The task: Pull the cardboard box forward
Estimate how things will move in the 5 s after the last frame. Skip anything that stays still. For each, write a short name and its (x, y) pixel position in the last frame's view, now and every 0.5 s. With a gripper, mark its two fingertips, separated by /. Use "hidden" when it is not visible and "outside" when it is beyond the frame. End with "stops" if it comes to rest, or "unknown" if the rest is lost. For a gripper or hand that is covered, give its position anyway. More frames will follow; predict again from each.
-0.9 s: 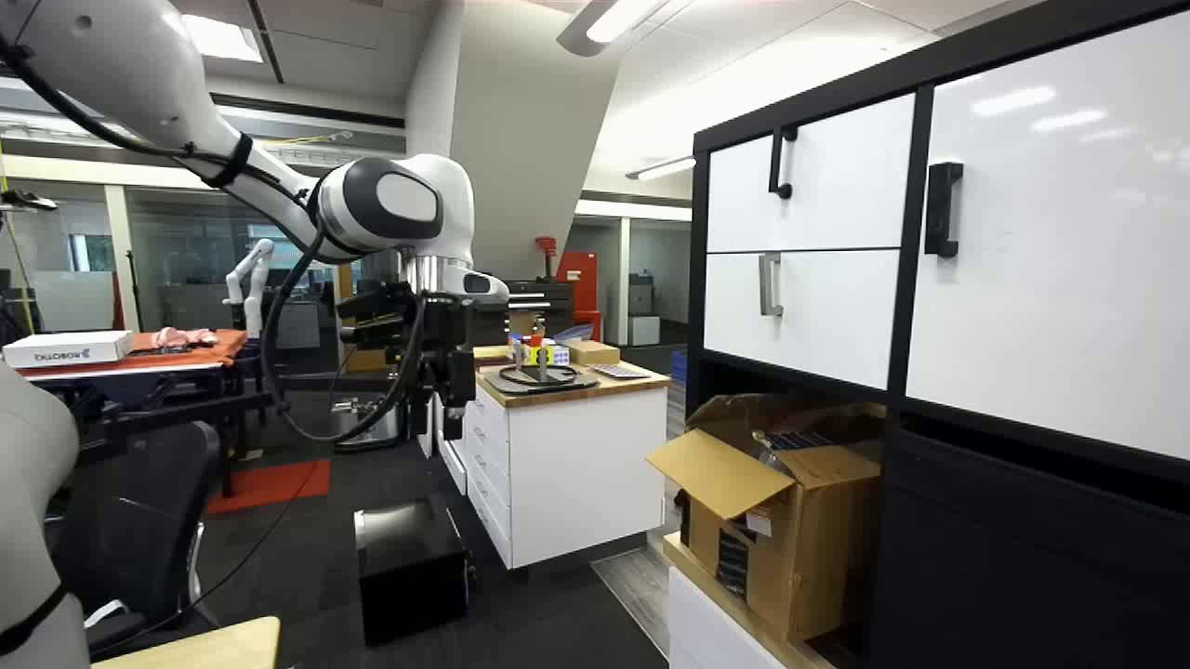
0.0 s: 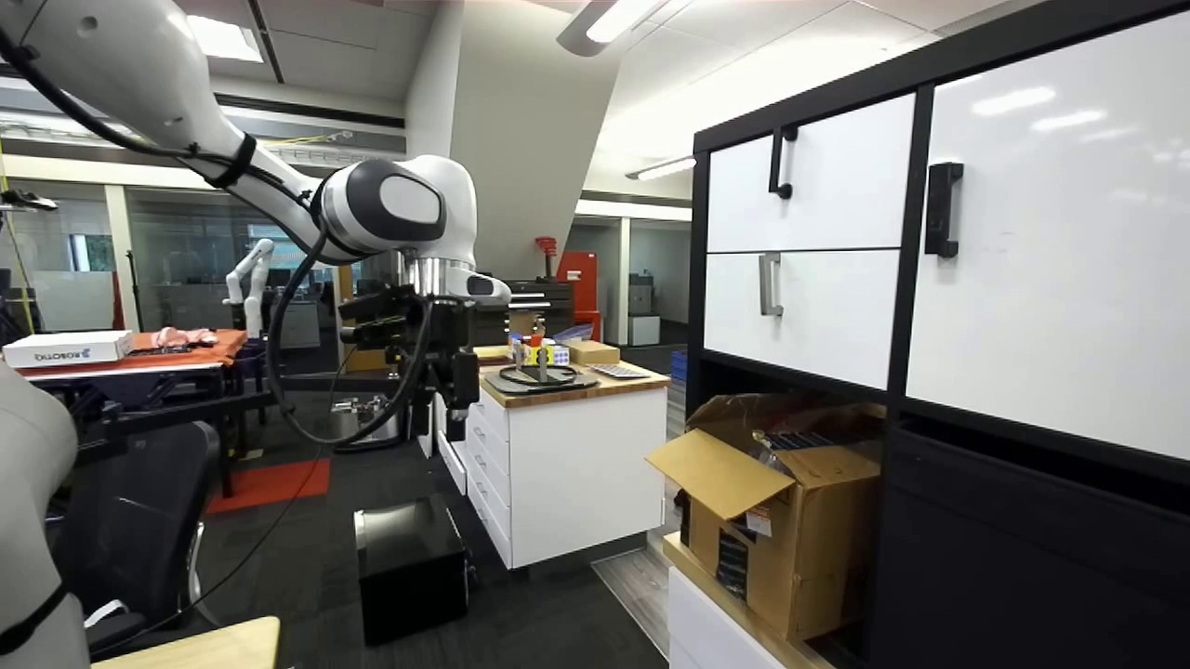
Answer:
gripper: (457, 440)/(424, 434) (494, 450)/(453, 445) (551, 447)/(504, 447) (604, 426)/(554, 430) (620, 420)/(569, 425) (620, 421)/(569, 426) (641, 416)/(591, 424) (676, 411)/(626, 424) (705, 420)/(655, 433) (731, 425)/(680, 440) (748, 443)/(696, 458)

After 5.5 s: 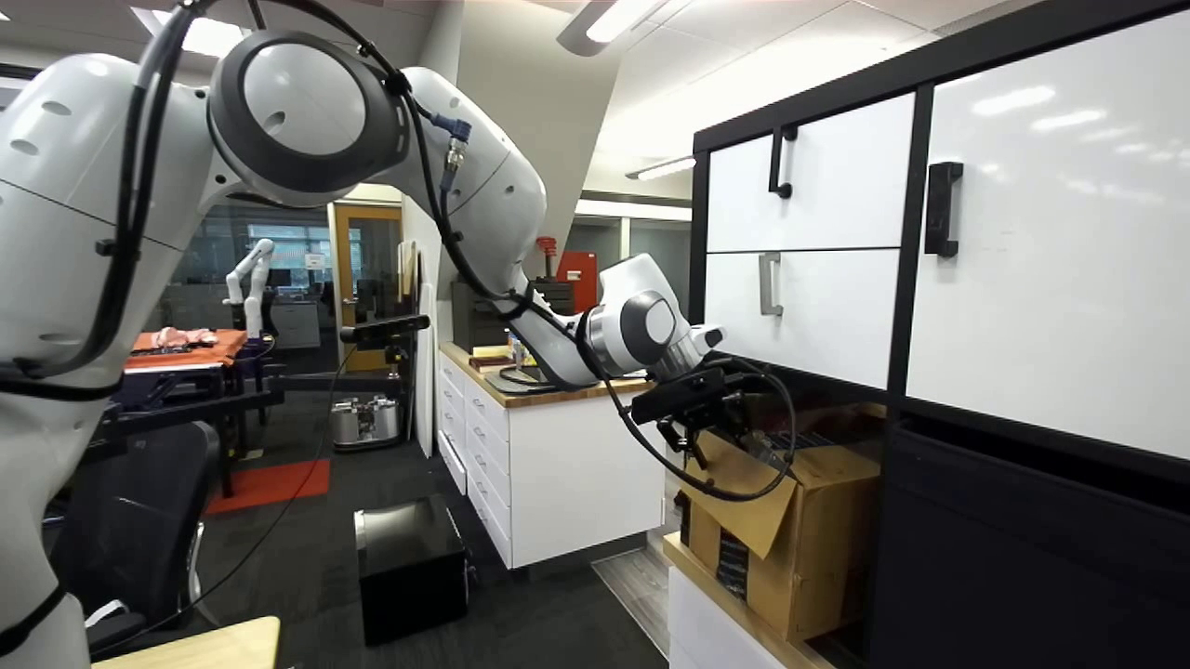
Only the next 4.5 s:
gripper: (745, 455)/(706, 466) (737, 461)/(716, 467) (735, 461)/(717, 466) (729, 461)/(711, 466) (714, 460)/(696, 466) (684, 459)/(666, 464) (672, 440)/(654, 447) (670, 429)/(642, 440) (677, 421)/(623, 441) (667, 428)/(609, 442)

